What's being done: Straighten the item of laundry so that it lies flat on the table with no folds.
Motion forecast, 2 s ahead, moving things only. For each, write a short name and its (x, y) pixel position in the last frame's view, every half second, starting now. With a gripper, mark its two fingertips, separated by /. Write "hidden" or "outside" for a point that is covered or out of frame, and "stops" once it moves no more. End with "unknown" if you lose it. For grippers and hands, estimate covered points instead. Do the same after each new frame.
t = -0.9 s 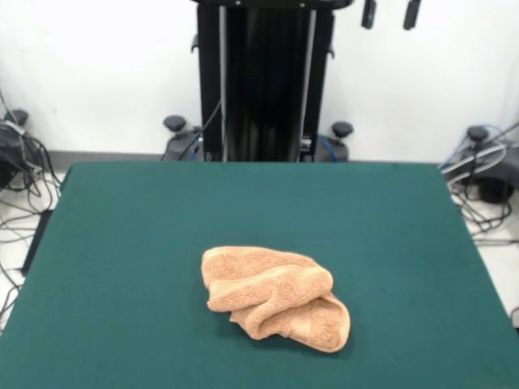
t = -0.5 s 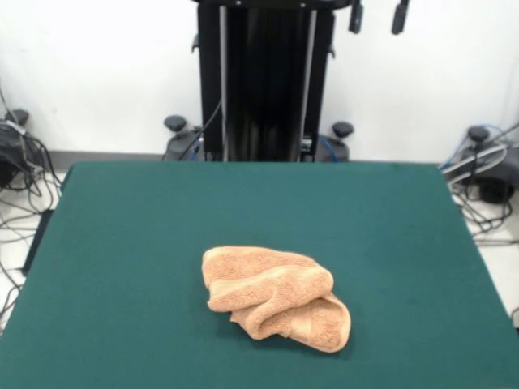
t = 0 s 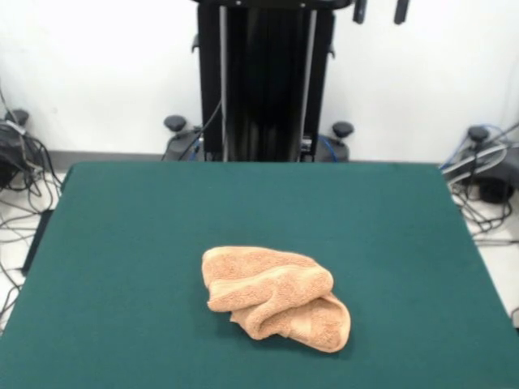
gripper: (398, 18)/(369, 18) outside outside (451, 34)/(427, 37) (473, 106)/(447, 110)

